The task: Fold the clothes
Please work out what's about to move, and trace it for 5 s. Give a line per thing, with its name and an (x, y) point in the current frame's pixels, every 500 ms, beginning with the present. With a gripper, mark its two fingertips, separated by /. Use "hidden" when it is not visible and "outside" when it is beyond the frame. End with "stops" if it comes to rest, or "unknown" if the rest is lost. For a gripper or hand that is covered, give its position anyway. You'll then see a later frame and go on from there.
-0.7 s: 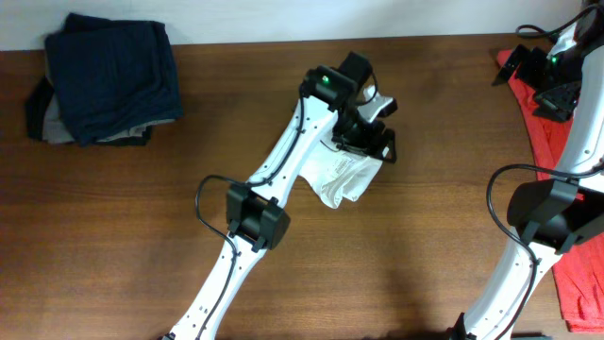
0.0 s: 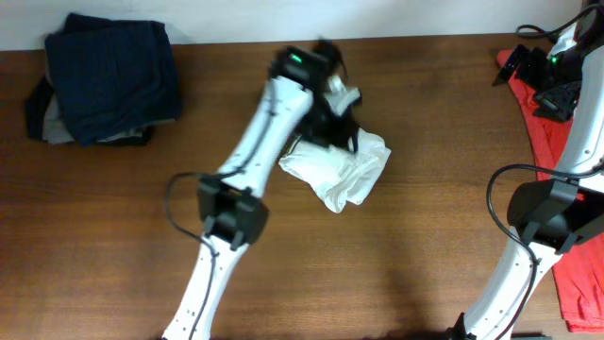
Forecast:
folded white shirt: (336, 166) (313, 147) (290, 128) (218, 98) (133, 64) (109, 64) stops
robot's left gripper: (332, 154)/(355, 160) (292, 132)/(316, 129) (290, 130)/(291, 130) (171, 55)/(172, 54) (92, 47)/(93, 47) (58, 47)/(58, 47) (78, 56)/(114, 35) (184, 116)/(234, 113) (225, 146)/(273, 153) (139, 192)/(194, 195) (149, 214)/(200, 215)

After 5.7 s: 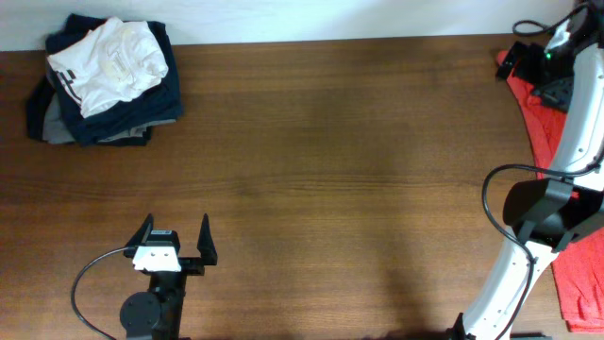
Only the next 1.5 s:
robot's right gripper: (496, 79)/(539, 103) (552, 99)/outside (473, 167)/(530, 171) (431, 196)/(480, 191)

